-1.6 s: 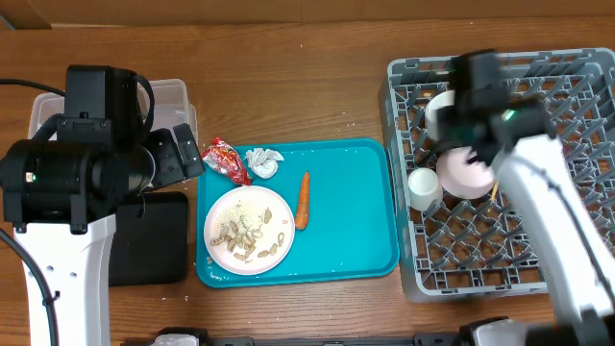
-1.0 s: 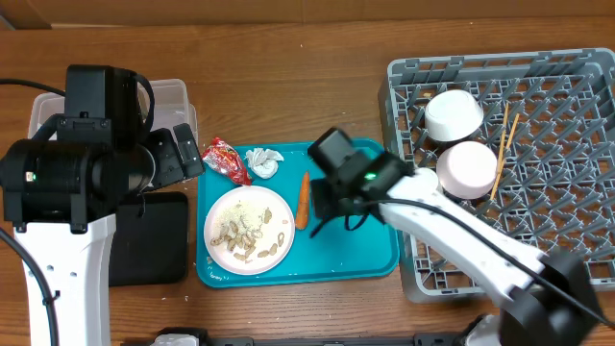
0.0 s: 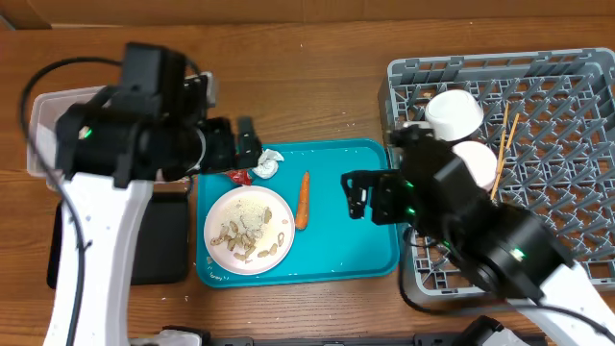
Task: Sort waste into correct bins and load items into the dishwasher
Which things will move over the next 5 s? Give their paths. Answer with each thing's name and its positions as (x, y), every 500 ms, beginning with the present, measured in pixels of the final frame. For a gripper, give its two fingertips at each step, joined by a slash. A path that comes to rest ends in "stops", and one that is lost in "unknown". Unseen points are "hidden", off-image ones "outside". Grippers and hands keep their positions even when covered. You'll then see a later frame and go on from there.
orange carrot: (303, 201) (303, 199) (303, 198) (303, 196) (251, 220) (200, 243) (149, 267) (149, 244) hidden hidden hidden
robot's left gripper: (206, 160)/(261, 149) (269, 182)/(312, 185) (292, 199)/(316, 203) (300, 191)/(308, 192) (256, 146)/(264, 146) (140, 212)/(147, 207) (117, 266)/(142, 238) (184, 163)/(221, 152) (258, 154)/(292, 163) (263, 171)/(265, 172) (159, 124)/(182, 118)
robot's right gripper: (345, 179)/(396, 176) (358, 193)/(410, 190) (360, 198)/(413, 194) (361, 198)/(413, 194) (363, 200)/(416, 197) (364, 203)/(417, 200) (365, 203)/(417, 200) (365, 204)/(418, 201) (365, 204)/(418, 201) (366, 207)/(420, 204) (367, 209)/(420, 205)

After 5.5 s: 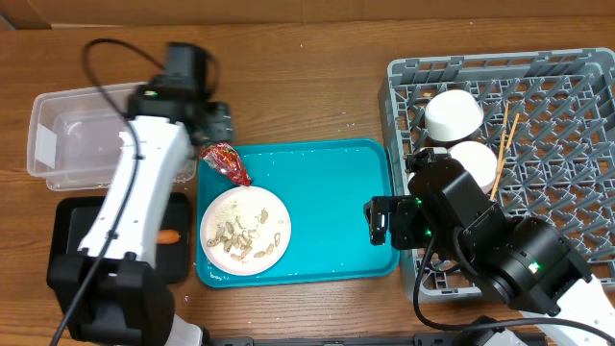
red foil wrapper: (226, 163) hidden hidden (164, 123) (150, 152) (150, 152) (150, 152) (150, 152) (150, 152) (150, 152) hidden
pale pink plate: (245, 230) (245, 230) (245, 230) (245, 230) (245, 230) (245, 230) (245, 230) (244, 226) (241, 205) (209, 192) (169, 195)
rice and peanut shell scraps: (243, 233) (243, 233) (243, 233) (243, 233) (243, 233) (243, 233) (243, 233) (242, 229) (238, 210) (207, 200) (169, 208)
robot's left gripper: (190, 134)/(225, 129) (232, 171)/(257, 169) (243, 142)/(243, 142) (144, 113)/(167, 102) (168, 133)/(199, 126) (259, 205)/(280, 209) (287, 235)/(296, 237) (284, 232)/(284, 232) (282, 218)/(282, 218) (261, 201)/(261, 201) (208, 171)/(208, 171)

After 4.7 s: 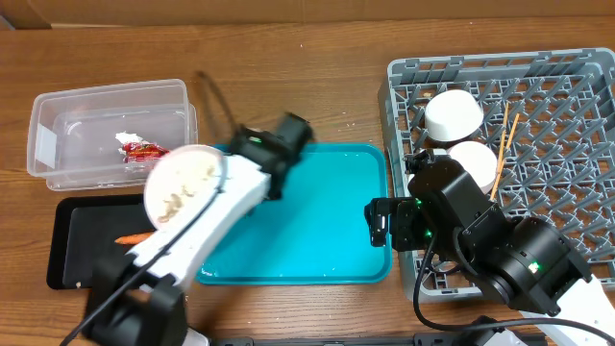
orange carrot: (148, 237) (148, 237) (147, 244) (146, 251) stops
pale pink plate: (188, 189) (157, 199) (140, 199) (123, 200) (111, 206) (136, 195) (221, 161) (334, 121) (360, 117) (386, 112) (409, 110)
rice and peanut shell scraps: (187, 198) (157, 215) (141, 231) (125, 247) stops
robot's left gripper: (236, 187)/(237, 187) (188, 172)/(188, 171) (152, 187)/(152, 187) (132, 186)/(132, 186) (111, 203)/(111, 203) (121, 204)/(121, 204) (242, 180)/(242, 180) (349, 142)/(350, 142) (436, 136)/(436, 136) (435, 118)/(435, 118) (417, 112)/(417, 112)
robot's right gripper: (368, 211)/(421, 208) (369, 212)/(422, 209) (369, 212)/(422, 209) (369, 212)/(422, 209) (369, 212)/(422, 209) (368, 212)/(422, 208) (372, 189)/(426, 194) (425, 174)/(484, 187) (451, 187)/(511, 201) (451, 192)/(511, 205) (449, 195)/(509, 208)

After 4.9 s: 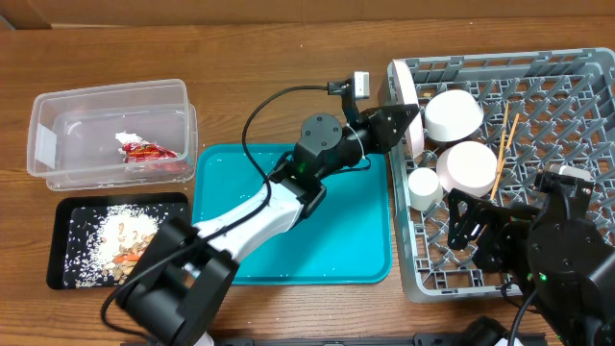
pale pink plate: (406, 109) (419, 117) (424, 120) stops
robot's left gripper: (417, 109)/(417, 109) (398, 114)/(425, 113) (300, 121)/(349, 121) (153, 197)/(223, 201) (150, 194)/(220, 198) (150, 194)/(220, 198) (149, 194)/(219, 197) (149, 194)/(219, 197) (149, 194)/(219, 197) (149, 194)/(219, 197) (125, 151)/(197, 154)
robot's right gripper: (450, 194)/(510, 206) (448, 197)/(508, 209) (411, 167)/(471, 166) (348, 165)/(402, 160) (353, 183)/(407, 174) (449, 172)/(517, 151) (430, 216)/(484, 200) (413, 211)/(460, 196) stops

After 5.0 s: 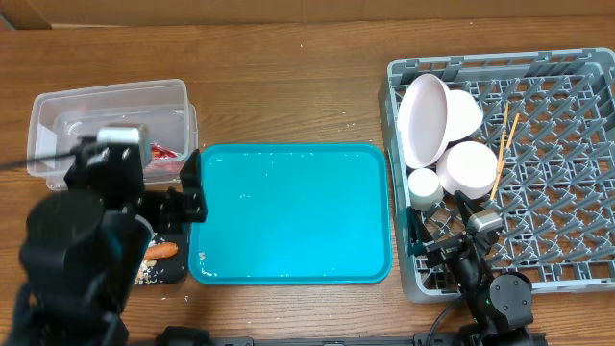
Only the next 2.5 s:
robot's left gripper: (125, 151)/(197, 154) (140, 187)/(202, 188) (167, 195)/(220, 196) (173, 204)/(224, 203) stops

